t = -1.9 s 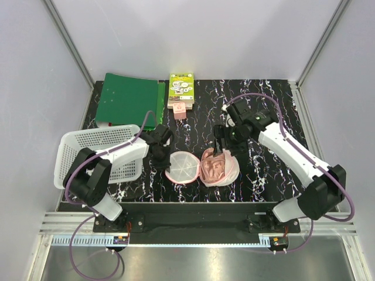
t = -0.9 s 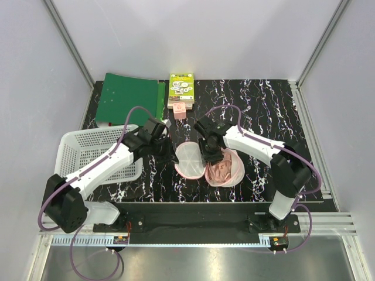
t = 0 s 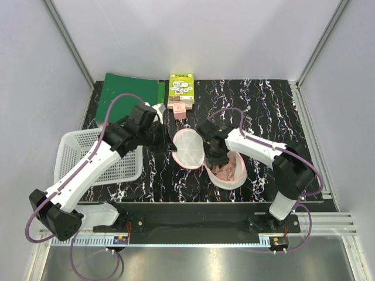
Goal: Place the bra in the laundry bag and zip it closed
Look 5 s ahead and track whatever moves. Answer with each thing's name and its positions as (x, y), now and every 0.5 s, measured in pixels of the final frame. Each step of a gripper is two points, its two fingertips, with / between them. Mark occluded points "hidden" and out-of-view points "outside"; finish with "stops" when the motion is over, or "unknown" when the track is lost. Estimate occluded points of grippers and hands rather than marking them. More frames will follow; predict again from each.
white mesh laundry bag with pink trim: (210, 159) (202, 159) (199, 157) (197, 153) (198, 153) (204, 155) (211, 157) (213, 162) (213, 167) (216, 169) (216, 168)
pink satin bra: (224, 168) (215, 167) (213, 165) (210, 159) (211, 157) (211, 159) (210, 162) hidden hidden hidden hidden
robot's left gripper: (176, 149)/(176, 149) (170, 148)/(170, 148) (169, 147)/(169, 147) (170, 146)/(170, 146) (171, 148)/(171, 148) (173, 146)/(175, 146) (168, 135)/(186, 132) (193, 142)/(206, 142) (195, 164)/(199, 166) (198, 185)/(201, 187) (200, 182)/(205, 184)
robot's right gripper: (212, 168)/(219, 167) (193, 159)/(210, 155) (184, 168)/(199, 153) (176, 161)/(191, 147) (177, 163)/(193, 148) (181, 150)/(183, 148) (212, 150)/(212, 150) (219, 162)/(219, 163) (214, 169)/(215, 169) (215, 166)/(215, 166) (215, 163)/(215, 163)

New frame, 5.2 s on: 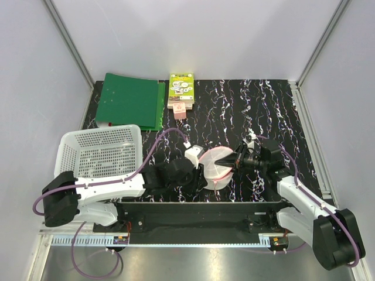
robot's left gripper: (202, 180)/(207, 183) (201, 180)/(201, 180) (199, 181)/(205, 185) (203, 181)/(207, 183) (200, 181)/(206, 184) (200, 177)/(204, 178) (202, 174)/(202, 174) (198, 177)/(200, 178) (199, 177)/(204, 179) (200, 175)/(206, 177) (204, 172)/(207, 173)
robot's right gripper: (215, 163)/(215, 163) (216, 165)/(217, 167) (221, 169)/(221, 169) (221, 168)/(221, 168) (221, 164)/(221, 164) (221, 164)/(221, 164) (221, 166)/(221, 166) (222, 166)/(222, 166) (223, 163)/(223, 163) stops

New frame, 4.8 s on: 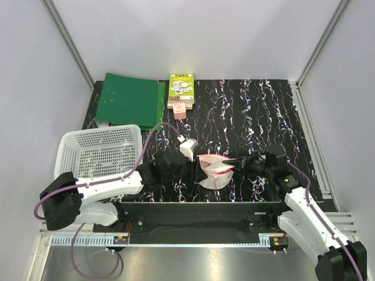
white mesh laundry bag with pink trim: (214, 171) (214, 171) (214, 172) (220, 172) (222, 173) (222, 174) (221, 175) (218, 170) (215, 162) (214, 163) (216, 160)
robot's left gripper: (203, 174)/(207, 175) (206, 172)/(206, 172) (202, 174)/(202, 174) (209, 179)/(209, 179) (217, 184)/(217, 184) (222, 181)/(222, 181) (215, 187)/(215, 187) (200, 177)/(200, 177) (209, 175)/(209, 175) (222, 174)/(222, 174) (206, 176)/(206, 176)
robot's right gripper: (223, 162)/(223, 162) (223, 162)/(223, 162) (224, 165)/(224, 167) (230, 163)/(239, 181) (232, 174)/(238, 193) (224, 175)/(229, 189) (226, 182)/(226, 182) (224, 167)/(225, 167) (222, 147)/(237, 156) (221, 161)/(228, 168) (228, 156)/(228, 156)

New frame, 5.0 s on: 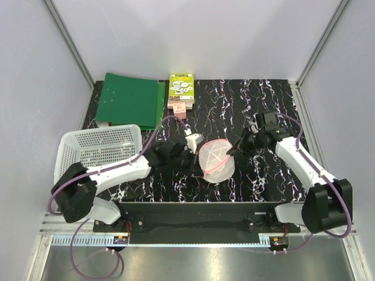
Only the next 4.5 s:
white mesh laundry bag with pink trim: (216, 160) (214, 156) (212, 159) (219, 160) (213, 157) (215, 157) (219, 159) (220, 154) (221, 157) (221, 157)
robot's left gripper: (203, 175)/(203, 175) (206, 170)/(206, 170) (218, 165)/(218, 165) (199, 176)/(199, 176) (206, 170)/(206, 170) (214, 166)/(214, 166) (190, 169)/(190, 169) (185, 151)/(185, 151) (186, 170)/(194, 172) (191, 184)/(198, 191)
robot's right gripper: (228, 154)/(228, 154) (217, 138)/(230, 144) (216, 157)/(224, 163) (222, 149)/(222, 149) (219, 142)/(231, 150) (213, 156)/(215, 158) (217, 150)/(217, 150) (221, 143)/(225, 146) (216, 156)/(229, 160) (200, 182)/(218, 178)

